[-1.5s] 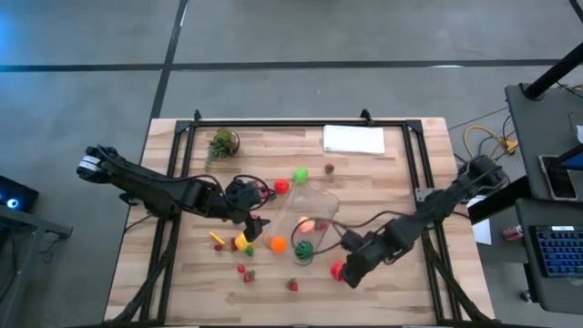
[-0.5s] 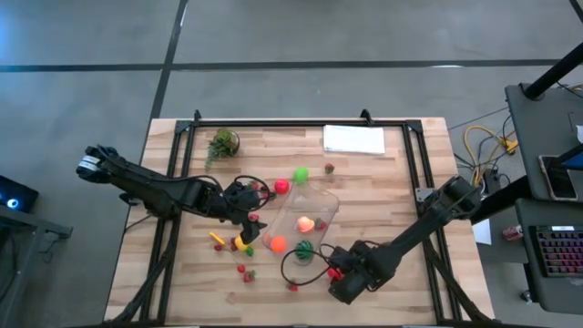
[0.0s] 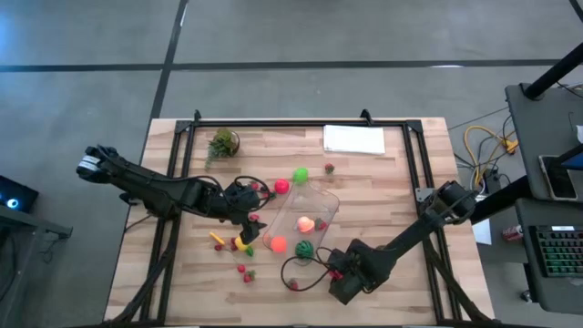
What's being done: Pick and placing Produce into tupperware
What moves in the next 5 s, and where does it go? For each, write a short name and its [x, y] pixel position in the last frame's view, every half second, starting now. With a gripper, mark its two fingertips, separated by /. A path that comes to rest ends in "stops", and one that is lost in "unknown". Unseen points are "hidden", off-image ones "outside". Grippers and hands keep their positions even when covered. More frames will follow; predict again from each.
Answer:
red apple: [336, 272] [337, 272] [337, 272] [337, 272] [337, 247] [328, 232] [316, 220] [307, 211] [304, 207] [302, 203] [300, 202]
robot's left gripper: [259, 206]/[266, 224] [258, 206]/[265, 224] [258, 207]/[265, 224] [258, 207]/[265, 224] [258, 207]/[265, 224] [255, 206]/[262, 224] [247, 196]/[255, 214] [234, 189]/[242, 206] [223, 188]/[231, 203] [218, 183]/[227, 198] [218, 174]/[228, 188]
robot's right gripper: [333, 277]/[343, 259] [332, 275]/[341, 257] [332, 274]/[341, 256] [333, 273]/[340, 258] [334, 252]/[343, 237] [310, 223]/[318, 209] [307, 219]/[316, 206] [301, 217]/[310, 203] [298, 210]/[310, 198] [295, 187]/[313, 179] [311, 163]/[330, 158]

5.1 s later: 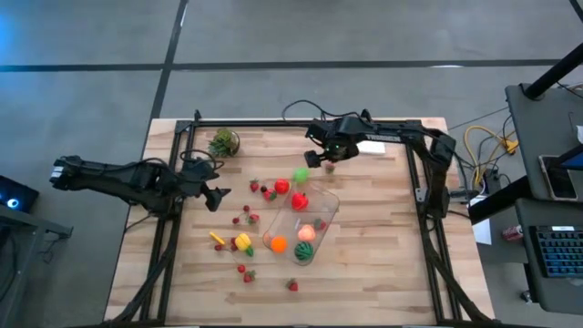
robot's left gripper: [220, 176]/[231, 189] [222, 174]/[234, 187] [223, 175]/[234, 188] [224, 177]/[234, 190] [225, 181]/[235, 195] [229, 200]/[238, 214] [233, 210]/[242, 224] [232, 217]/[238, 226] [235, 217]/[239, 222] [238, 218]/[240, 221] [246, 213]/[248, 216]
robot's right gripper: [316, 166]/[334, 161] [321, 170]/[339, 164] [322, 168]/[340, 163] [322, 168]/[340, 163] [320, 170]/[338, 165] [318, 164]/[335, 156] [325, 166]/[343, 157] [324, 168]/[341, 159] [324, 166]/[341, 157] [324, 167]/[342, 157] [326, 159]/[345, 151]

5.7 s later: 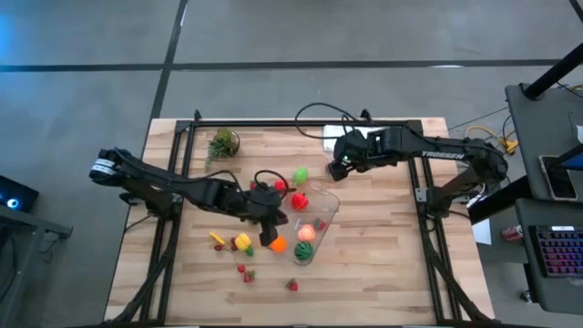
robot's left gripper: [287, 217]/[287, 220] [291, 226]/[297, 236] [244, 186]/[252, 196] [228, 155]/[236, 164] [231, 145]/[240, 155] stops
robot's right gripper: [337, 168]/[357, 159] [345, 177]/[365, 167] [328, 167]/[347, 160] [321, 172]/[340, 167] [321, 169]/[339, 164] [323, 168]/[338, 164] [324, 171]/[338, 167] [325, 170]/[336, 167] [325, 170]/[333, 168] [321, 165]/[329, 163] [313, 190]/[320, 185]

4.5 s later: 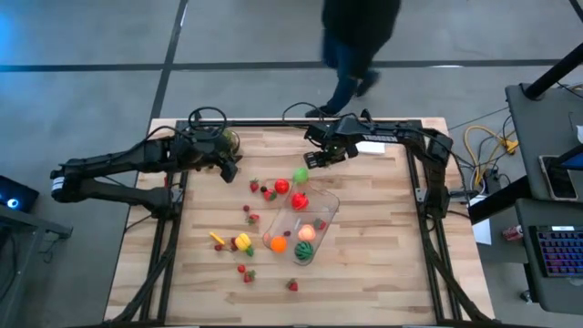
red strawberry: [254, 185] [254, 185] [254, 185] [254, 185] [254, 185] [254, 186] [253, 187] hidden hidden hidden [285, 216]
robot's left gripper: [232, 145]/[241, 155] [233, 146]/[241, 157] [233, 158]/[240, 168] [237, 176]/[240, 189] [252, 180]/[252, 192] [253, 180]/[254, 192] [256, 179]/[256, 192] [251, 183]/[251, 190] [249, 184]/[249, 191] [257, 173]/[258, 181] [281, 191]/[281, 199]
robot's right gripper: [321, 165]/[329, 163] [313, 190]/[320, 185] [307, 219]/[313, 213] [320, 186]/[334, 175] [333, 164]/[351, 155] [332, 165]/[350, 157] [331, 165]/[350, 158] [332, 165]/[350, 158] [332, 165]/[350, 158] [335, 165]/[353, 159] [349, 183]/[365, 173]

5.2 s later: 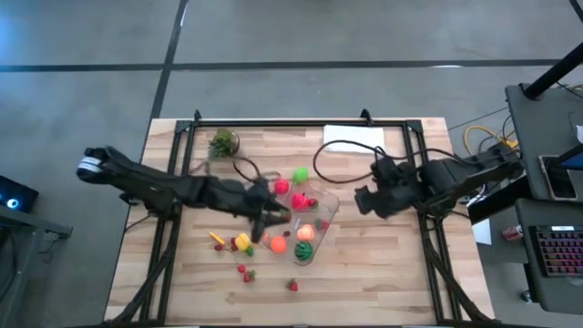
red strawberry: [285, 216] [292, 237] stops
robot's left gripper: [289, 212]/[289, 219] [287, 220]/[292, 229] [265, 201]/[271, 214] [234, 166]/[240, 181] [218, 148]/[226, 164] [214, 146]/[222, 163] [209, 143]/[218, 159] stops
robot's right gripper: [356, 190]/[372, 180] [355, 199]/[371, 187] [350, 176]/[369, 170] [309, 159]/[325, 158] [292, 164]/[309, 164] [294, 171]/[311, 171] [296, 172]/[313, 173] [295, 178]/[313, 178] [296, 177]/[312, 178] [296, 175]/[308, 175] [288, 159]/[301, 156]

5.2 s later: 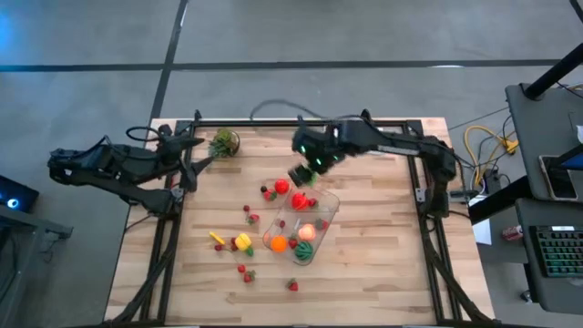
light green fruit: [310, 177] [315, 211] [312, 218] stops
robot's left gripper: [213, 143]/[222, 159] [234, 174]/[241, 188] [229, 201]/[234, 216] [212, 214]/[214, 230] [211, 221]/[224, 230] [212, 227]/[213, 243] [212, 226]/[211, 242] [216, 233]/[214, 243] [215, 237]/[214, 241] [216, 239]/[216, 239] [242, 222]/[242, 222]
robot's right gripper: [300, 179]/[312, 172] [305, 206]/[316, 194] [308, 192]/[322, 175] [324, 198]/[336, 177] [328, 201]/[340, 181] stops

